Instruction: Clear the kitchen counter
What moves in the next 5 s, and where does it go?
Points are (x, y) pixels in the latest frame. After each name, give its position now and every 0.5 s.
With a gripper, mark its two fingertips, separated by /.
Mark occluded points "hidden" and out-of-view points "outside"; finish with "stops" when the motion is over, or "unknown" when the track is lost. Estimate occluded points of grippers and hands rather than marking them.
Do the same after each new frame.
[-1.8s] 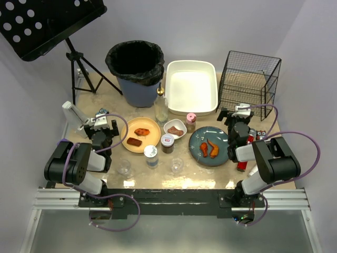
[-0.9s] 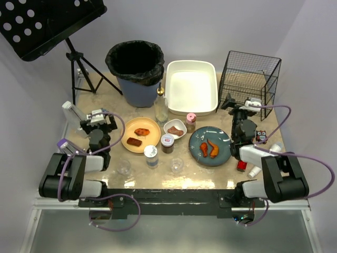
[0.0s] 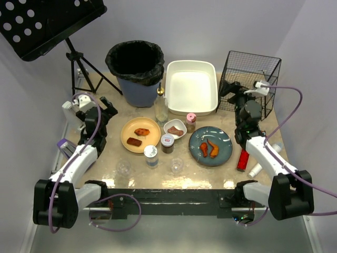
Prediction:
glass bottle with gold spout: (161, 108) (161, 108) (161, 108) (161, 108) (161, 108) (161, 107) (162, 106) (162, 105) (167, 93) (202, 72) (239, 72)
robot's left gripper: (94, 112)/(110, 103) (99, 115)/(115, 107) (100, 115)/(116, 108) stops
robot's right gripper: (225, 81)/(242, 87) (182, 97)/(198, 91) (163, 111)/(176, 98) (157, 109)/(169, 96) (154, 109)/(166, 97) (154, 108)/(165, 97) (155, 106)/(163, 99) (155, 105)/(163, 99) (157, 91)/(166, 85) (196, 63)/(208, 63) (240, 61)/(252, 67)

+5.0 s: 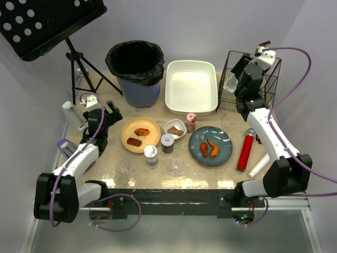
glass bottle with gold spout: (242, 73) (246, 71) (247, 69) (246, 67) (245, 65) (245, 65) (243, 68) (241, 73) (240, 78) (240, 81) (240, 83)
robot's right gripper: (241, 61)/(253, 67) (249, 59)/(260, 65) (249, 59)/(260, 65) (245, 57)/(257, 61) (243, 56)/(256, 59) (243, 56)/(256, 59) (241, 58)/(253, 61) (239, 63)/(251, 66) (237, 70)/(248, 72) (236, 71)/(247, 74) (235, 67)/(251, 73)

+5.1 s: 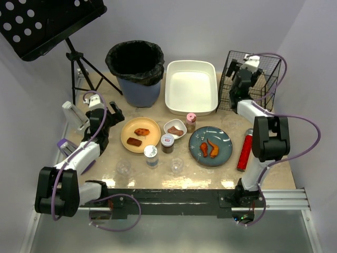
robot's left gripper: (104, 116)/(120, 110) (104, 117)/(119, 110) (103, 120)/(118, 111) (106, 117)/(120, 109) (120, 123)/(136, 118) (121, 124)/(137, 119) (122, 126)/(138, 122) stops
robot's right gripper: (236, 66)/(253, 72) (252, 54)/(269, 66) (243, 69)/(257, 81) (216, 83)/(231, 91) (187, 104)/(203, 106) (160, 131)/(176, 125) (145, 150)/(160, 140) (141, 157)/(158, 146) (143, 156)/(156, 148) stops

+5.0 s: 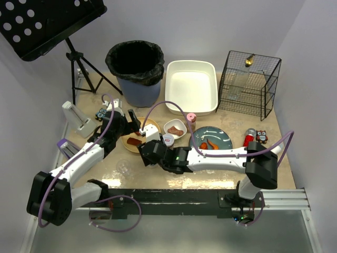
blue-label jar with silver lid: (151, 157) (179, 128) (207, 100) (251, 86) hidden hidden (260, 79) (257, 82) (255, 87) stops
robot's left gripper: (124, 126)/(139, 122) (124, 126)/(139, 122) (125, 126)/(140, 123) (129, 125)/(144, 122) (131, 126)/(146, 124) stops
robot's right gripper: (144, 154)/(155, 147) (143, 149)/(154, 143) (187, 96)/(201, 97) (253, 78)/(265, 86) (267, 75)/(278, 84) (269, 69)/(280, 76) (262, 72)/(273, 78) (258, 73)/(269, 78) (255, 78)/(266, 83) (256, 75)/(270, 81) (265, 70)/(278, 81)

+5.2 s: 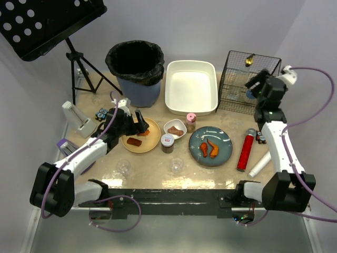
dark jar with white lid: (167, 143) (167, 143) (167, 143) (171, 141) (188, 124) (206, 108) (231, 100) (242, 96) (239, 97) (238, 99) (238, 100)
robot's right gripper: (251, 78)/(263, 89) (175, 110)/(191, 112) (159, 136)/(176, 134) (157, 141)/(174, 138) (161, 141)/(174, 139) (189, 107)/(202, 110) (243, 92)/(254, 100) (241, 89)/(252, 96) (239, 88)/(250, 95) (235, 95)/(246, 100) (234, 90)/(249, 98)

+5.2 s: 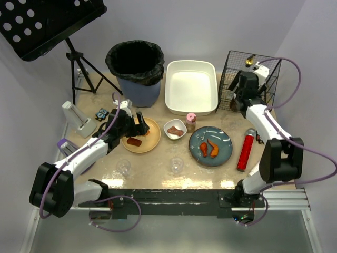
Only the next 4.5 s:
spice jar with pink cap: (191, 122) (191, 122) (191, 122) (211, 115) (237, 106) (252, 101) (254, 101) (253, 102) stops
robot's right gripper: (237, 85)/(253, 93) (196, 96)/(214, 99) (184, 115)/(200, 116) (189, 116)/(197, 117) (231, 95)/(239, 100) (261, 95)/(267, 102) (262, 92)/(269, 99) (259, 94)/(265, 100) (254, 96)/(263, 104) (255, 90)/(267, 100)

